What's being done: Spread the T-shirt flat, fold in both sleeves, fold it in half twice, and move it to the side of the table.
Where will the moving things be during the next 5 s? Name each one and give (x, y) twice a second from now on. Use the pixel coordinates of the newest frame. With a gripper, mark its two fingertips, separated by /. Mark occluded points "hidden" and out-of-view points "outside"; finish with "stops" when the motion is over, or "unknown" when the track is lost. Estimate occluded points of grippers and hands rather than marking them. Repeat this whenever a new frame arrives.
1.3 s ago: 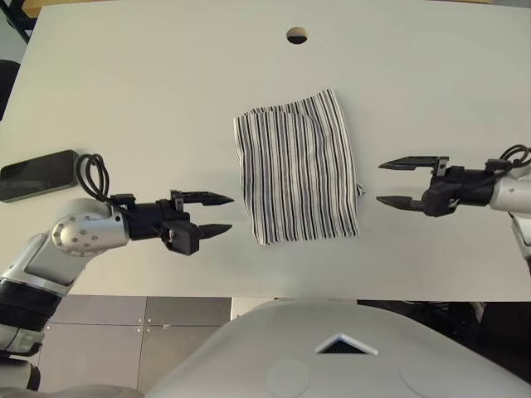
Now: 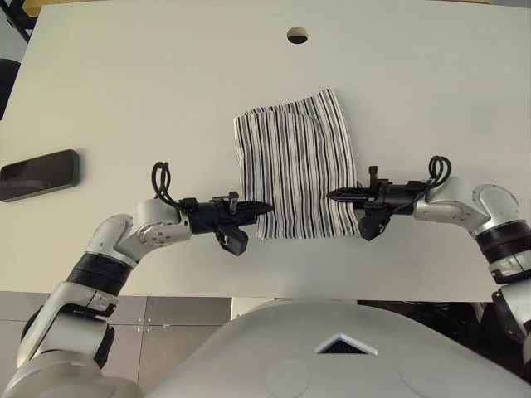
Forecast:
black and white striped cloth: (297, 171) (296, 169) (314, 226) (311, 227) (306, 212) (309, 203) (313, 188) (317, 172) (319, 164) (318, 159) (410, 127)
left gripper: (273, 207)/(270, 210) (277, 213)/(275, 215) (270, 247)/(267, 254) (265, 244)/(265, 251) (259, 193)/(260, 200) (248, 149)/(253, 160) (252, 141)/(258, 153) (256, 133)/(263, 146) (261, 133)/(266, 145) (234, 95)/(243, 106) (240, 31)/(255, 40)
right gripper: (326, 195)/(330, 197) (325, 189)/(329, 192) (355, 254)/(365, 260) (356, 237)/(362, 246) (348, 194)/(348, 204) (346, 161)/(341, 175) (350, 151)/(343, 165) (354, 141)/(344, 156) (348, 113)/(337, 129) (316, 133)/(309, 148) (390, 123)/(384, 133)

